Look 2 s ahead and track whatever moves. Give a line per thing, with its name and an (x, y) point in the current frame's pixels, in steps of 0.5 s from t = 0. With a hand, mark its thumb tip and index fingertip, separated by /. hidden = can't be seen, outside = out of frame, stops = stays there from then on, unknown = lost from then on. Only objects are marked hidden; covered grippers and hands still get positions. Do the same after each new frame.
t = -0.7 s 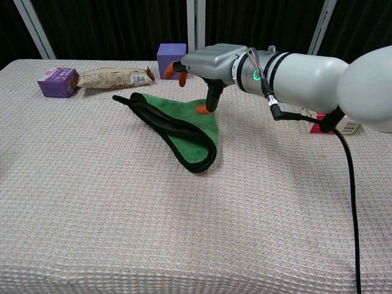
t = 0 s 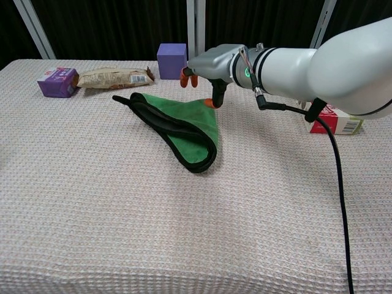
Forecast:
right robot hand: (206, 102)/(183, 85) (205, 106)/(191, 95) (205, 107)/(198, 97) (214, 108)/(207, 93) (209, 108)/(190, 76)

